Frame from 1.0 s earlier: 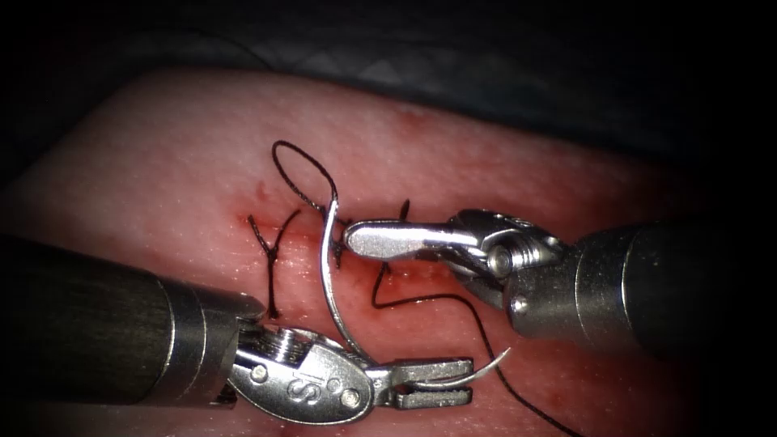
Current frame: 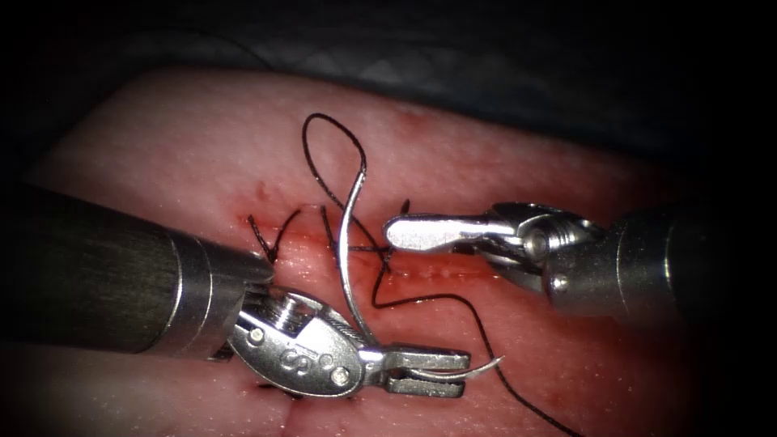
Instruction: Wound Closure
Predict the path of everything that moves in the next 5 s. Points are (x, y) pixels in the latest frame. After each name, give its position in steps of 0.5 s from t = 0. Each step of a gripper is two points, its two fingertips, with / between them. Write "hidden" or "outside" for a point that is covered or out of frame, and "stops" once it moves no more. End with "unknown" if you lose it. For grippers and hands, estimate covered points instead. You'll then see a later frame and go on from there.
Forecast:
curved suture needle: (373, 317) (378, 310) (383, 304) (388, 297) (391, 297) (393, 296) (393, 297) (395, 294) (408, 274) (433, 248) (478, 213)
black suture thread: (387, 262) (393, 261) (399, 259) (404, 257) (406, 257) (407, 257) (407, 258) (408, 258) (410, 255) (418, 252) (434, 251)
left gripper: (469, 359)/(463, 390) (467, 364)/(459, 395) (465, 369)/(454, 399) (463, 374)/(450, 404) (468, 374)/(457, 405) (472, 374)/(461, 406) (470, 376)/(459, 407) (466, 368)/(454, 411) (452, 322)/(434, 427) (429, 296)/(412, 429) (393, 301)/(385, 409)
right gripper: (387, 233)/(385, 228) (392, 227)/(381, 215) (397, 220)/(378, 202) (402, 214)/(374, 188) (385, 228)/(360, 203) (369, 241)/(348, 217) (358, 243)/(346, 228) (353, 241)/(347, 234) (369, 228)/(363, 221) (402, 201)/(396, 194) (459, 156)/(454, 145)

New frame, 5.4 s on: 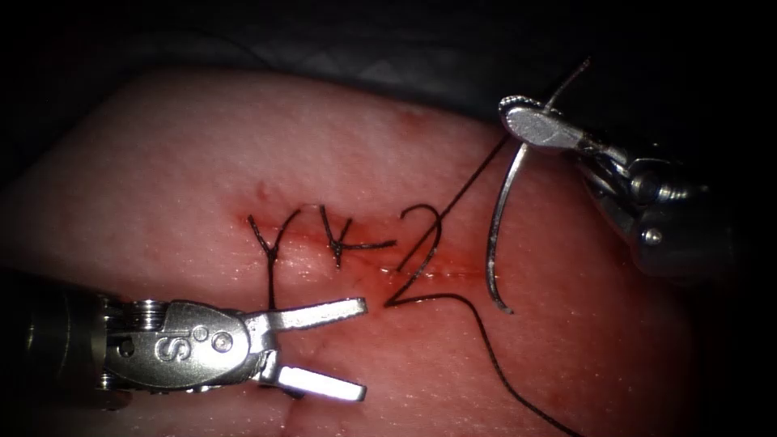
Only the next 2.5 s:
curved suture needle: (514, 185) (522, 182) (530, 180) (538, 178) (533, 187) (528, 195)
left gripper: (364, 305)/(364, 393) (378, 287)/(377, 351) (391, 270)/(390, 308) (404, 252)/(403, 266) (399, 257)/(398, 269) (394, 262)/(393, 272)
right gripper: (505, 119)/(500, 106) (518, 115)/(513, 100) (530, 111)/(526, 93) (543, 107)/(539, 87) (537, 115)/(533, 96) (532, 122)/(527, 104)

